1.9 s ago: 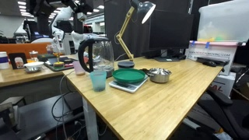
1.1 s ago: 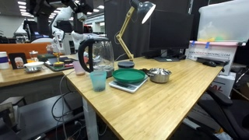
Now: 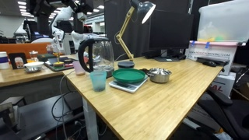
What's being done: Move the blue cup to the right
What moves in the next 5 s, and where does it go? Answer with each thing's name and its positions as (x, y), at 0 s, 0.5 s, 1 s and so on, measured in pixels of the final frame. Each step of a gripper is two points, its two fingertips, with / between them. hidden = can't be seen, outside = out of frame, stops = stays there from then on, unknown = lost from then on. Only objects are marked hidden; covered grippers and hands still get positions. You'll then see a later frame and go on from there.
gripper: (77, 33)/(45, 34) (92, 16)/(62, 23) (99, 16)/(70, 23) (101, 16)/(73, 23) (110, 13)/(85, 17) (110, 13)/(85, 17) (111, 13)/(86, 17) (122, 12)/(100, 16) (124, 14)/(102, 17) (125, 23)/(103, 25) (121, 47)/(100, 46)

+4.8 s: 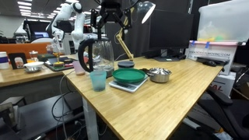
translucent blue cup: (98, 80) (98, 80) (98, 80) (98, 80) (98, 80) (98, 80) (99, 80) (101, 80) (103, 80) (101, 79) (106, 68)
gripper: (123, 40)/(101, 40) (122, 48)/(100, 46) (120, 50)/(99, 49) (116, 65)/(97, 63) (117, 69)/(98, 67) (118, 74)/(101, 71) (119, 81)/(102, 77) (115, 81)/(107, 80) (111, 80)/(111, 80) (109, 81)/(108, 81) (113, 69)/(112, 69)

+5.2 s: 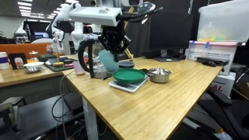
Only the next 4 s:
translucent blue cup: (109, 61) (113, 56) (115, 56) (116, 59) (117, 61) (128, 66) (140, 89) (137, 90) (134, 92)
gripper: (117, 62)/(116, 62) (124, 55)/(123, 54) (117, 63)/(117, 62) (119, 65)/(119, 64) (119, 65)/(119, 65) (131, 70)/(130, 69) (142, 94)/(142, 93) (138, 91)/(137, 90) (133, 92)/(133, 91)

